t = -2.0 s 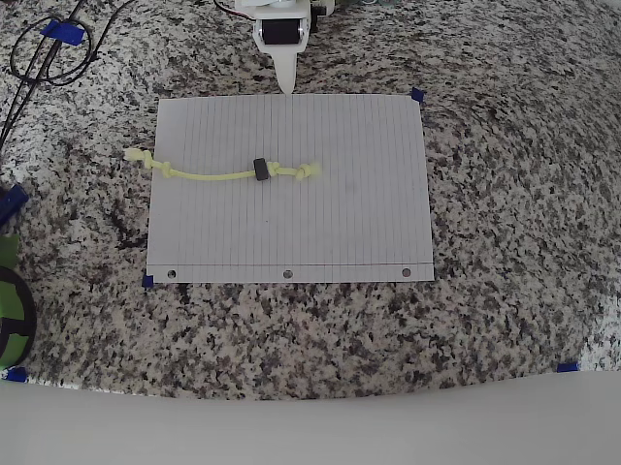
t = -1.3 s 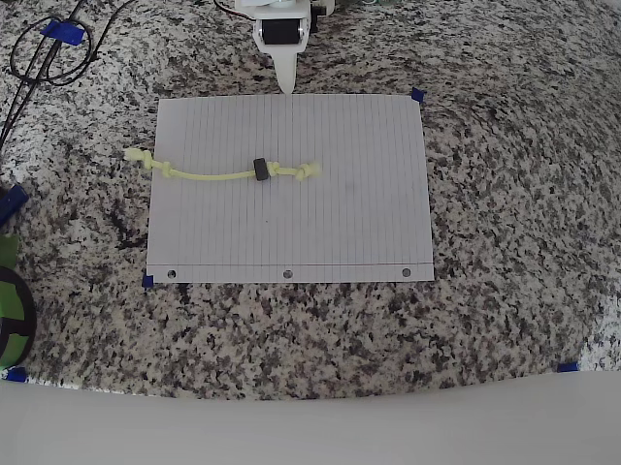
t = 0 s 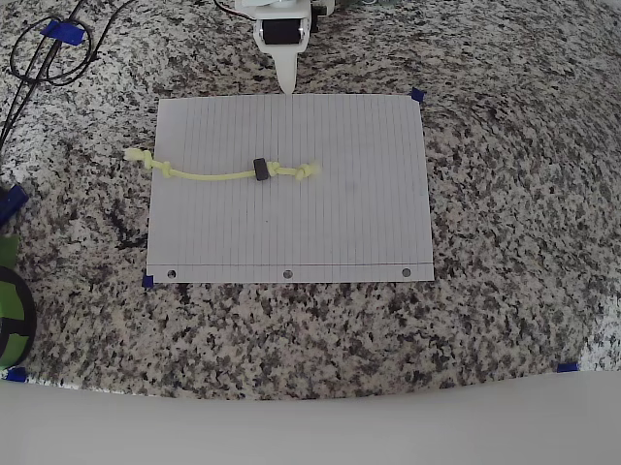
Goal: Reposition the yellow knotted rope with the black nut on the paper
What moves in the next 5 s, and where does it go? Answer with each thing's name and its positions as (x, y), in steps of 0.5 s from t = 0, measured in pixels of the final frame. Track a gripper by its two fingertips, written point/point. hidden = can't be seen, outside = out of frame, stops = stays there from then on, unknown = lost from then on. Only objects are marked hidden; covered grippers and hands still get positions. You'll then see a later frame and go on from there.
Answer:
yellow knotted rope: (221, 171) (221, 171) (221, 171) (221, 171) (221, 171) (221, 171) (220, 171) (219, 171) (218, 170) (215, 155) (214, 101)
black hex nut: (261, 170) (261, 170) (261, 170) (261, 170) (261, 170) (261, 170) (261, 170) (261, 170) (255, 168) (235, 166) (236, 146)
white robot gripper: (288, 94)/(288, 91) (283, 94)/(283, 91) (275, 110)/(276, 107) (274, 155)/(275, 148) (291, 175)/(291, 164) (296, 180)/(295, 163) (301, 181)/(300, 162) (307, 181)/(305, 162) (301, 177)/(300, 166) (267, 152)/(268, 147) (212, 57)/(215, 65)

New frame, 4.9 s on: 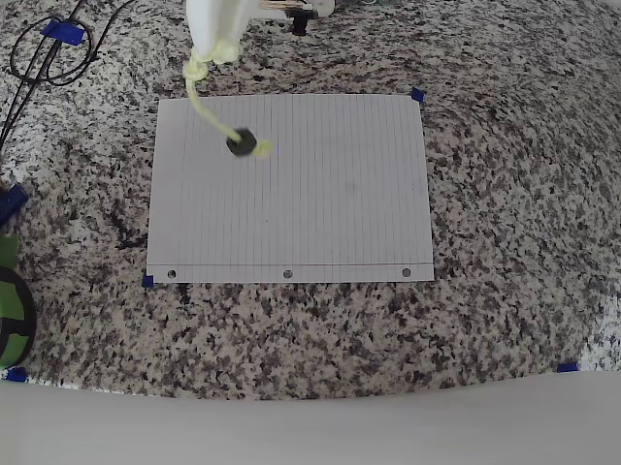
yellow knotted rope: (216, 97) (206, 116) (196, 136) (243, 137) (272, 132) (292, 141) (292, 141) (292, 141) (292, 141) (292, 141) (301, 139)
black hex nut: (242, 142) (213, 160) (184, 177) (211, 166) (235, 153) (244, 148) (244, 148) (244, 148) (244, 148) (244, 148) (253, 142)
white robot gripper: (211, 50)/(214, 59) (216, 85)/(219, 87) (222, 120)/(224, 115) (306, 109)/(304, 104) (345, 107)/(341, 104) (374, 114)/(360, 104) (294, 131)/(292, 122) (239, 137)/(242, 126) (219, 145)/(232, 121) (208, 142)/(228, 115) (215, 135)/(225, 119)

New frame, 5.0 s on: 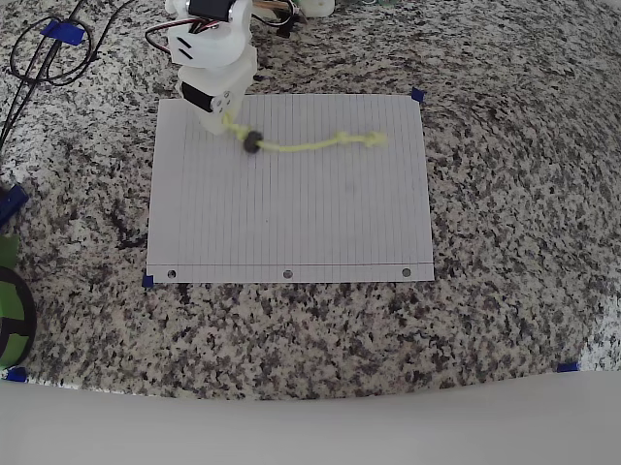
yellow knotted rope: (301, 139) (281, 140) (198, 141) (116, 140) (191, 134) (243, 132) (264, 136) (289, 139) (305, 141) stops
black hex nut: (253, 142) (242, 145) (173, 154) (126, 158) (187, 148) (224, 141) (231, 141) (247, 141) (257, 141) stops
white robot gripper: (215, 135)/(225, 119) (195, 141)/(203, 128) (129, 145)/(128, 136) (96, 121)/(86, 115) (214, 118)/(197, 116) (298, 118)/(278, 119) (332, 122)/(308, 125) (363, 121)/(324, 127) (359, 124)/(327, 127) (290, 152)/(280, 149) (251, 169)/(249, 157)

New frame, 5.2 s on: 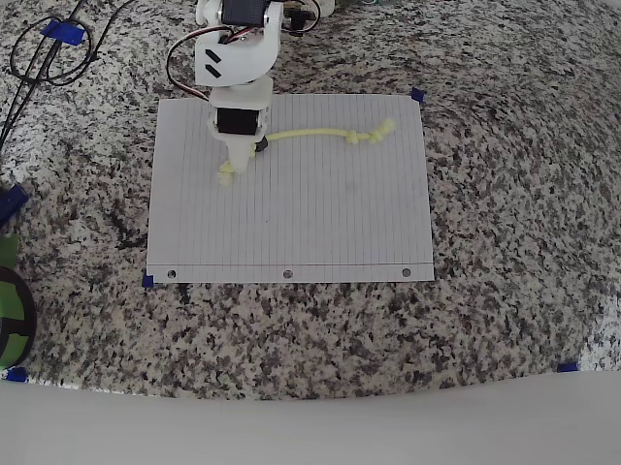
white robot gripper: (239, 173)/(240, 157) (226, 171)/(230, 157) (232, 170)/(236, 160) (250, 150)/(252, 143) (265, 117)/(267, 113) (276, 97)/(277, 94) stops

